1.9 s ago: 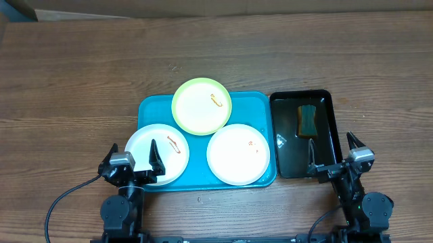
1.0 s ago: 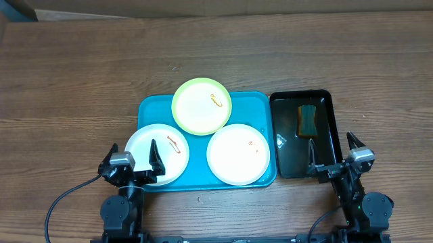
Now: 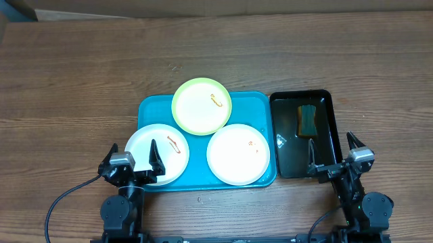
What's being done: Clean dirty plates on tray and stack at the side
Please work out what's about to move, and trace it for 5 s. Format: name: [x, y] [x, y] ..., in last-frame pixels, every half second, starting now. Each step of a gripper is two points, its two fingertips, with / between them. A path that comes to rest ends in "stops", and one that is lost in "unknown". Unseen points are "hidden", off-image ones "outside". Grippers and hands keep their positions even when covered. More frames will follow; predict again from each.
robot's left gripper: [117, 145]/[152, 141] [116, 145]/[151, 140] [116, 144]/[151, 140] [117, 144]/[152, 140] [119, 143]/[154, 140] [122, 146]/[158, 145] [125, 124]/[164, 128] [157, 122]/[179, 119] [193, 145]/[201, 144] [201, 156]/[209, 155] [202, 157]/[209, 156]

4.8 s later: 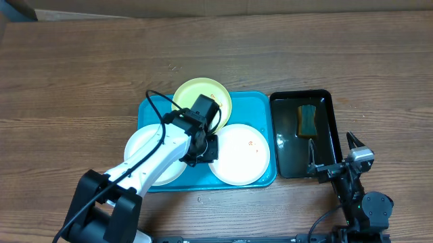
green and yellow sponge: [307, 121] [307, 121] [307, 121] [307, 121] [307, 121] [307, 121] [307, 121] [307, 126] [307, 133] stops
robot's right gripper: [310, 141]/[346, 133] [306, 143]/[340, 133] [321, 129]/[358, 123] [304, 100]/[331, 102] [306, 110]/[329, 116] [304, 122]/[328, 128] [298, 123]/[323, 125] [307, 134]/[310, 134] [295, 144]/[315, 146] [299, 137]/[313, 138] [294, 128]/[317, 130]

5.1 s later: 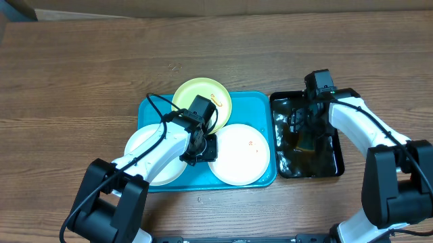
robot's right gripper: [294, 127]/[317, 129] [298, 129]/[316, 131] [297, 132]/[322, 135] [296, 137]/[319, 139] [294, 139]/[323, 142] [296, 125]/[326, 129] [294, 128]/[324, 132] [294, 132]/[322, 137] [295, 135]/[321, 138] [296, 136]/[317, 140] [299, 136]/[314, 138]

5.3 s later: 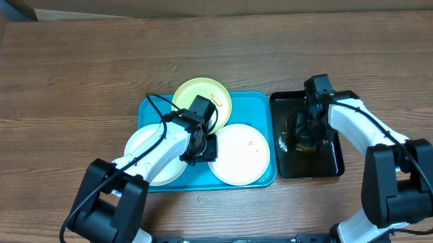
green and yellow sponge: [306, 135] [309, 134] [310, 131] [305, 131] [276, 133] [264, 141] [259, 147] [252, 150] [242, 158] [247, 147] [256, 132]
robot's right gripper: [307, 137]/[307, 137] [308, 136]/[308, 136] [310, 132]/[310, 132] [311, 132]/[311, 132] [276, 134]/[276, 134] [259, 144]/[259, 144] [260, 148]/[260, 148] [255, 145]/[256, 145] [245, 164]/[245, 164] [239, 133]/[239, 133] [273, 121]/[273, 121]

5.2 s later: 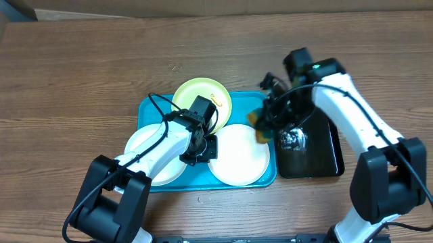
green and yellow sponge: [260, 126] [234, 149] [233, 153] [229, 159] [232, 158] [231, 160] [231, 162] [244, 146] [259, 130] [277, 131] [295, 132]
robot's right gripper: [259, 129]/[259, 129] [228, 155]/[228, 155] [232, 157]/[232, 157] [227, 161]/[227, 161] [232, 161]/[232, 161] [230, 162]/[238, 163] [233, 169]/[235, 169] [248, 163]/[248, 163] [262, 130]/[262, 130] [304, 127]/[304, 127] [302, 137]/[319, 139]

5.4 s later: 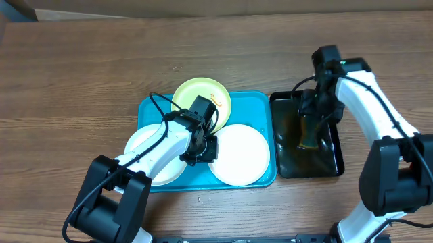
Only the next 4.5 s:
white plate: [238, 155] [238, 155] [239, 155] [242, 148] [242, 140] [239, 144] [240, 148] [240, 148] [239, 153] [238, 156]
robot's left gripper: [204, 159]/[211, 158] [203, 159]/[212, 159] [207, 159]/[208, 159] [211, 147]/[211, 147] [220, 120]/[220, 120] [212, 120]/[218, 120] [204, 144]/[212, 145] [205, 149]/[215, 149] [210, 154]/[210, 154] [207, 150]/[207, 150]
robot's right gripper: [304, 116]/[324, 120] [317, 109]/[347, 121] [321, 99]/[351, 111] [321, 95]/[351, 107] stops

